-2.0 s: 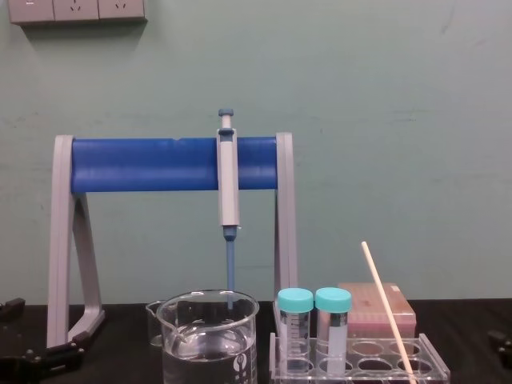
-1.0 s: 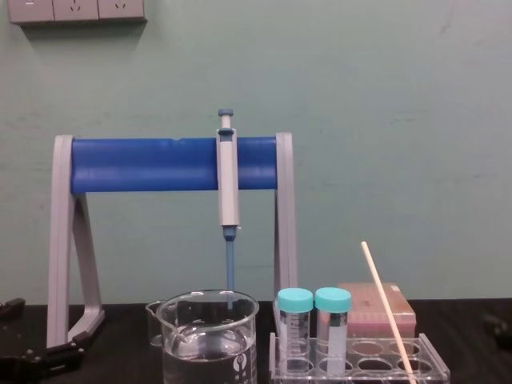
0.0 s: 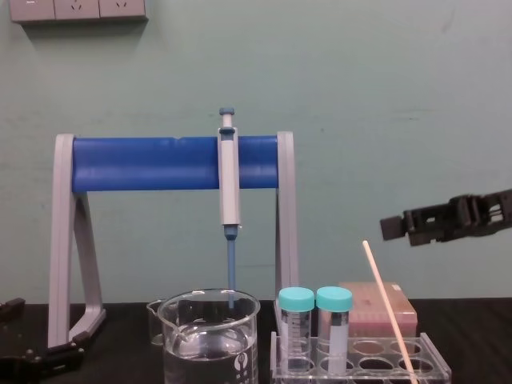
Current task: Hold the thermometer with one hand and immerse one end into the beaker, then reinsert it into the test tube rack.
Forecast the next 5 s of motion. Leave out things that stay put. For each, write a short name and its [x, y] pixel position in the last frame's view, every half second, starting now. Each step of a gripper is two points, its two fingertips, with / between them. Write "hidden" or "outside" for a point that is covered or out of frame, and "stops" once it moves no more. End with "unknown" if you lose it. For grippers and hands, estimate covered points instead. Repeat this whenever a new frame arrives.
white rod thermometer: [396, 334] [396, 334] [396, 334] [396, 334] [396, 334] [396, 334] [396, 334] [396, 333] [398, 324] [405, 286] [409, 212]
right black gripper: [384, 230]/[410, 238] [373, 267]/[401, 274] [366, 280]/[394, 285] [365, 277]/[392, 282] [362, 277]/[388, 282] [362, 277]/[386, 282] [366, 278]/[383, 281] [374, 278]/[380, 279] [380, 268]/[383, 268] [392, 224]/[394, 224] [402, 144]/[405, 145]

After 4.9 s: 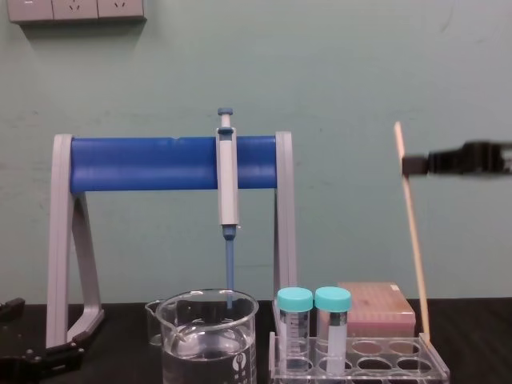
white rod thermometer: [414, 233] [393, 126] [314, 124] [263, 166] [217, 202] [206, 221] [203, 239] [204, 255] [204, 263] [205, 271] [205, 270]
right black gripper: [404, 166]/[406, 166] [395, 58]/[398, 60] [319, 53]/[322, 55] [263, 100]/[266, 102] [213, 140]/[216, 141] [202, 160]/[205, 160] [197, 178]/[201, 177] [196, 193]/[200, 192] [196, 200]/[200, 199] [198, 207]/[201, 206] [197, 206]/[200, 206]

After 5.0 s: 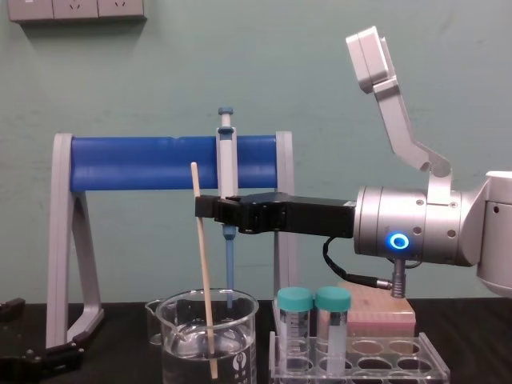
white rod thermometer: [205, 270] [205, 269] [205, 269] [205, 269] [205, 269] [205, 269] [205, 269] [205, 269] [208, 227] [226, 170] [308, 116]
right black gripper: [197, 206]/[200, 206] [197, 205]/[200, 204] [197, 205]/[200, 204] [197, 205]/[200, 204] [197, 205]/[200, 204] [197, 205]/[200, 204] [197, 205]/[200, 204] [197, 205]/[200, 204] [203, 163]/[206, 163] [225, 105]/[228, 106] [308, 46]/[311, 47]

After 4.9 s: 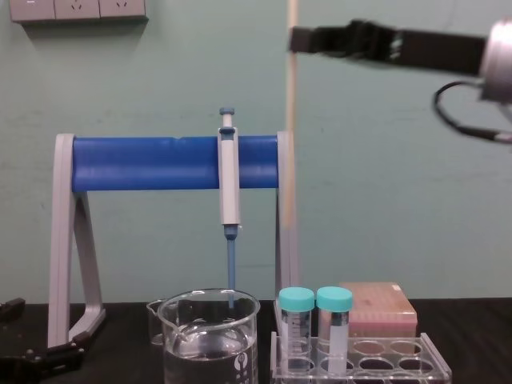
white rod thermometer: [290, 109] [380, 146] [424, 207] [414, 238] [405, 269] [403, 286] [402, 302] [402, 308] [391, 324] [388, 328] [388, 328]
right black gripper: [290, 39]/[294, 41] [378, 73]/[382, 74] [421, 137]/[424, 137] [410, 170]/[413, 170] [398, 204]/[402, 202] [396, 224]/[399, 222] [393, 243]/[396, 241] [392, 250]/[395, 247] [383, 250]/[398, 244] [373, 252]/[405, 240] [370, 253]/[410, 239]

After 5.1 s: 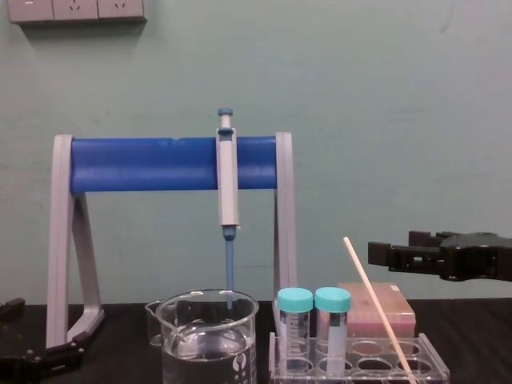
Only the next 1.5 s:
right black gripper: [370, 253]/[410, 239] [431, 233]/[489, 229] [444, 244]/[500, 240] [458, 256]/[510, 252]

